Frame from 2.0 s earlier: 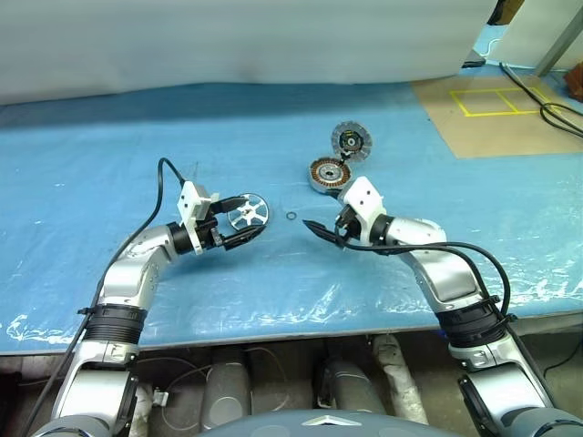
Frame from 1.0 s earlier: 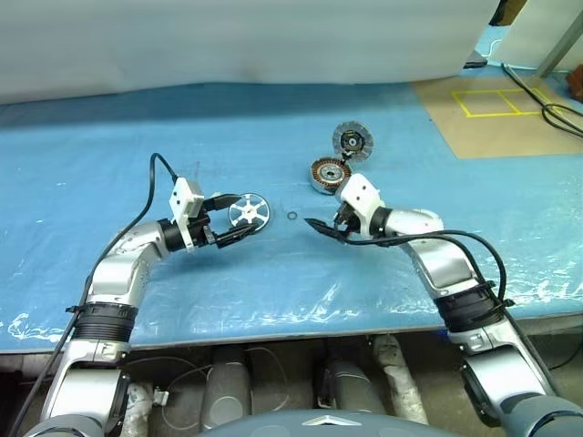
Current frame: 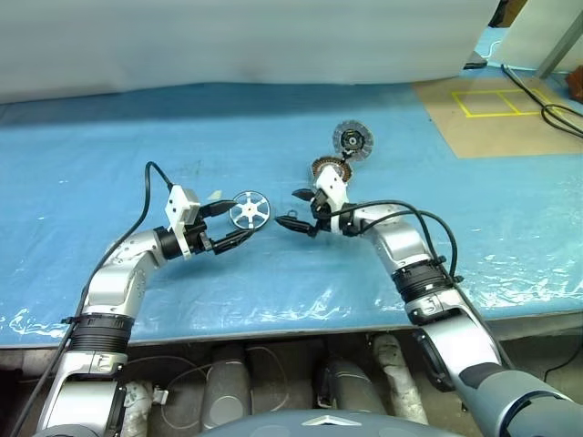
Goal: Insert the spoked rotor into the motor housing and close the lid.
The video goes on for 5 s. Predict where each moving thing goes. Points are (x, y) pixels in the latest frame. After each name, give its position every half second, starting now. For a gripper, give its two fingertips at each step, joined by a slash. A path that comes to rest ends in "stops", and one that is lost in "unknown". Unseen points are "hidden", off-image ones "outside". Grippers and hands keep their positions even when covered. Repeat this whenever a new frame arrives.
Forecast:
small black ring: (291, 216) (291, 216) (290, 215) (302, 219) (346, 227) (356, 219) stops
right gripper: (274, 218)/(291, 193) (275, 224)/(294, 201) (283, 217)/(290, 209) (297, 221)/(302, 215) (341, 229)/(346, 222) (351, 221)/(356, 216) (348, 228)/(363, 215) (329, 192)/(341, 172) (323, 188)/(331, 171) stops

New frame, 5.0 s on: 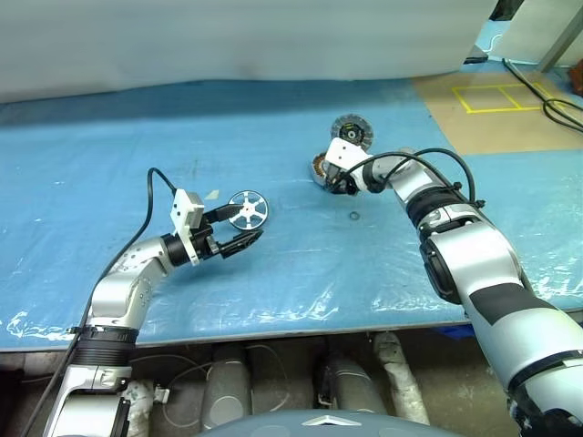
motor housing with copper coils: (331, 171) (332, 168) (333, 166) (332, 169) (293, 213) (305, 248) (305, 250) (307, 251) stops
round finned motor lid: (352, 134) (352, 133) (352, 133) (350, 137) (296, 173) (306, 206) (307, 208) (308, 208) stops
left gripper: (244, 207)/(263, 230) (245, 206)/(264, 231) (245, 206)/(265, 231) (245, 206)/(265, 231) (242, 202)/(261, 228) (239, 208)/(259, 231) (245, 205)/(263, 230) (246, 202)/(264, 229) (251, 212)/(266, 242) (259, 220)/(273, 254) (263, 222)/(277, 256)
right gripper: (326, 188)/(332, 172) (328, 187)/(332, 170) (329, 185)/(333, 168) (329, 188)/(332, 171) (303, 230)/(296, 211) (318, 268)/(309, 245) (317, 270)/(308, 248) (322, 284)/(308, 249) (348, 235)/(358, 205) (358, 223)/(373, 203) (357, 224)/(367, 210)

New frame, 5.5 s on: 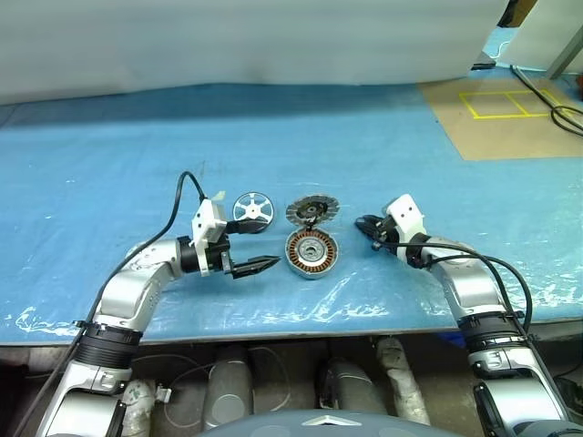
small black ring: (360, 220) (345, 230) (326, 243) (314, 246) (311, 248) stops
left gripper: (268, 224)/(281, 259) (270, 231)/(280, 268) (272, 237)/(279, 278) (273, 243)/(279, 287) stops
right gripper: (355, 224)/(361, 218) (340, 234)/(345, 227) (322, 247)/(324, 238) (309, 249)/(311, 241) (306, 251)/(308, 243) (306, 252)/(308, 243) (306, 253)/(308, 243) (307, 259)/(312, 237) (306, 246)/(308, 241) stops

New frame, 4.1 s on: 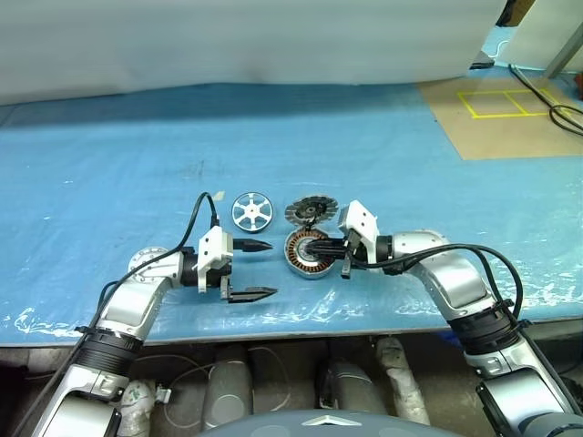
small black ring: (311, 249) (310, 250) (309, 250) (309, 253) (309, 257) (309, 259) (309, 259) (309, 259) (312, 259) (315, 260) (317, 261)
motor housing with copper coils: (311, 253) (310, 254) (309, 254) (309, 257) (309, 260) (310, 262) (310, 262) (310, 262) (312, 262) (315, 263) (317, 265)
round finned motor lid: (312, 209) (311, 210) (310, 211) (309, 215) (309, 218) (309, 219) (309, 219) (309, 219) (312, 220) (316, 221) (318, 223)
right gripper: (305, 249)/(307, 244) (304, 248)/(306, 243) (303, 246)/(305, 242) (305, 246)/(307, 243) (307, 246)/(309, 242) (306, 239)/(308, 235) (305, 252)/(307, 249) (309, 254)/(310, 250) (309, 255)/(310, 251) (312, 257)/(314, 252) (314, 260)/(315, 255)

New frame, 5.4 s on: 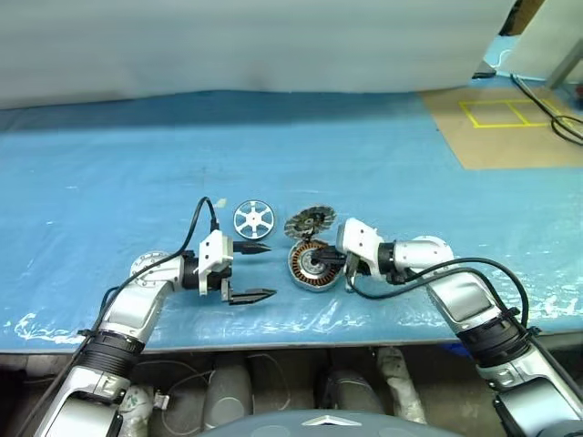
left gripper: (271, 249)/(277, 291) (269, 253)/(275, 296) (274, 243)/(282, 290) (278, 237)/(286, 286) (278, 237)/(285, 286) (269, 224)/(282, 269) (229, 161)/(251, 191) (247, 188)/(252, 224) (255, 198)/(259, 235) (257, 197)/(265, 230) (254, 198)/(262, 228)
right gripper: (311, 258)/(312, 253) (309, 262)/(311, 259) (306, 264)/(308, 260) (309, 254)/(311, 249) (302, 239)/(305, 236) (306, 252)/(308, 248) (321, 235)/(322, 231) (325, 239)/(327, 235) (316, 234)/(318, 229) (321, 235)/(323, 230) (322, 235)/(323, 230)

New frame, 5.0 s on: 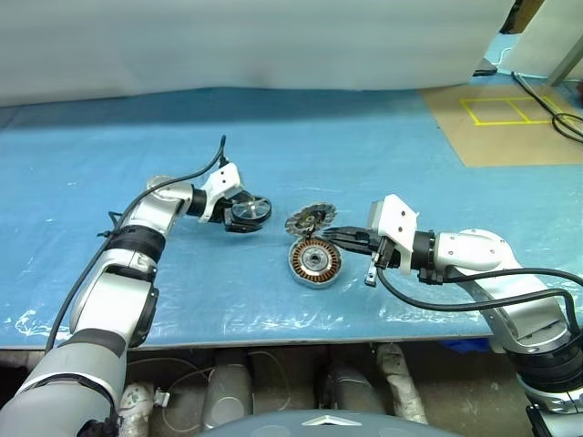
round finned motor lid: (311, 219) (311, 219) (311, 219) (311, 219) (311, 219) (312, 222) (308, 219) (309, 219) (309, 214) (300, 212) (312, 214)
spoked rotor: (251, 210) (250, 209) (253, 209) (250, 211) (245, 208) (247, 208) (259, 261) (292, 257) (309, 245) (303, 244) (320, 252)
left gripper: (254, 198)/(262, 228) (256, 195)/(264, 215) (254, 196)/(260, 215) (250, 198)/(254, 218) (244, 199)/(249, 218) (246, 200)/(250, 212) (259, 249)/(255, 267) (291, 247)/(289, 266) (306, 235)/(305, 252) (302, 234)/(300, 251) (307, 229)/(303, 264)
right gripper: (322, 235)/(323, 230) (322, 237)/(323, 233) (321, 239)/(322, 234) (322, 238)/(324, 233) (321, 238)/(322, 233) (320, 236)/(322, 231) (332, 242)/(334, 239) (333, 243)/(335, 239) (334, 249)/(336, 245) (336, 246)/(338, 242) (335, 242)/(337, 239)

